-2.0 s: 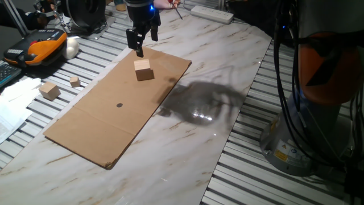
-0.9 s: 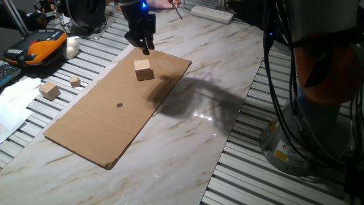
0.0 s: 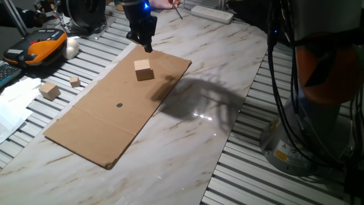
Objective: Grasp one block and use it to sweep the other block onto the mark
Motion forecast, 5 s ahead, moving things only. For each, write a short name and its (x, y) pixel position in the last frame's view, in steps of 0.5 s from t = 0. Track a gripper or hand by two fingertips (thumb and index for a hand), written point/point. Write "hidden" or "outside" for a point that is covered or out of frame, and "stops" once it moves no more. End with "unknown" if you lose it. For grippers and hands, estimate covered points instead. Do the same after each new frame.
large wooden block: (143, 70) (143, 70) (143, 70) (143, 70) (143, 70) (143, 70) (143, 70) (143, 70) (142, 70) (135, 79) (124, 92)
red-handled screwdriver: (175, 7) (175, 7) (175, 7) (175, 7) (175, 7) (174, 7) (173, 8) (157, 16) (147, 38) (138, 52) (129, 62)
human hand: (171, 6)/(176, 6) (171, 6)/(176, 6) (171, 6)/(176, 6) (171, 6)/(176, 6) (171, 6)/(176, 6) (170, 6)/(176, 6) (170, 6)/(175, 6) (155, 14)/(161, 19) (145, 31)/(150, 38) (136, 42)/(141, 50) (128, 51)/(132, 61)
gripper: (149, 51)/(149, 51) (149, 51)/(149, 51) (149, 51)/(149, 51) (149, 51)/(149, 51) (149, 50)/(149, 50) (141, 54)/(145, 51) (136, 58)/(147, 49) (134, 58)/(149, 48) (132, 58)/(149, 49) (126, 57)/(146, 46) (119, 62)/(139, 51)

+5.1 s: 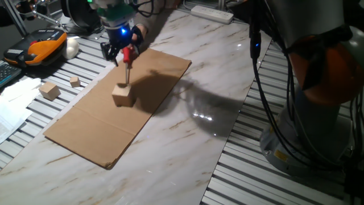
large wooden block: (122, 95) (119, 106) (114, 113) (113, 117) stops
red-handled screwdriver: (127, 64) (124, 72) (119, 77) (122, 75) (150, 38) (172, 7) (176, 5) (170, 4) stops
human hand: (126, 53)/(130, 63) (122, 60)/(128, 70) (118, 64)/(123, 76) (121, 61)/(126, 70) (148, 31)/(153, 35) (169, 7)/(175, 6) stops
gripper: (118, 63)/(138, 52) (116, 71)/(134, 64) (114, 71)/(135, 61) (115, 71)/(135, 62) (112, 73)/(130, 66) (106, 79)/(125, 72) (107, 80)/(125, 72) (107, 80)/(124, 71) (101, 81)/(120, 73) (89, 92)/(110, 85) (85, 98)/(111, 89)

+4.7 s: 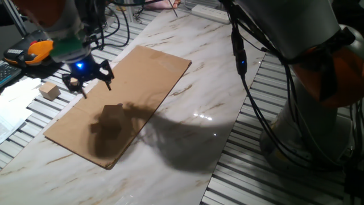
gripper: (86, 95)/(108, 88) (85, 98)/(111, 90) (85, 98)/(111, 90) (86, 98)/(110, 91) (85, 98)/(110, 90) (85, 99)/(111, 89) (81, 101)/(108, 93) (87, 106)/(113, 98) (94, 113)/(119, 105) (96, 115)/(120, 109) (98, 116)/(122, 109)

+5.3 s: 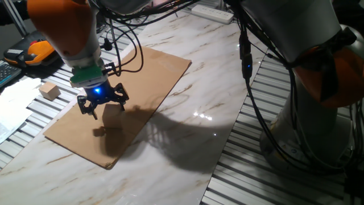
large wooden block: (113, 116) (113, 117) (112, 117) (113, 117) (113, 115) (114, 112) (115, 107) (116, 104) (118, 102) (118, 101) (121, 99)
gripper: (97, 116)/(122, 108) (96, 114)/(122, 107) (101, 117)/(120, 111) (103, 116)/(120, 110) (104, 115)/(121, 109) (104, 113)/(121, 106) (105, 107)/(122, 101) (108, 105)/(124, 98) (109, 103)/(124, 96) (110, 102)/(125, 95) (112, 99)/(127, 92)

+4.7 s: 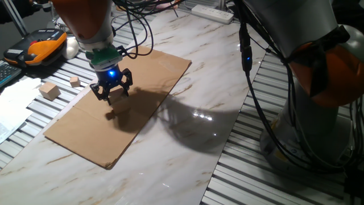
large wooden block: (119, 101) (122, 97) (126, 92) (129, 88) (133, 85) (135, 81) stops
gripper: (110, 102)/(126, 94) (113, 99)/(128, 92) (117, 94)/(131, 87) (120, 91)/(133, 84) (124, 87)/(136, 80) (127, 84)/(139, 77) (129, 83)/(140, 75) (128, 82)/(140, 75) (121, 79)/(140, 69) (110, 72)/(126, 66) (101, 69)/(110, 65)

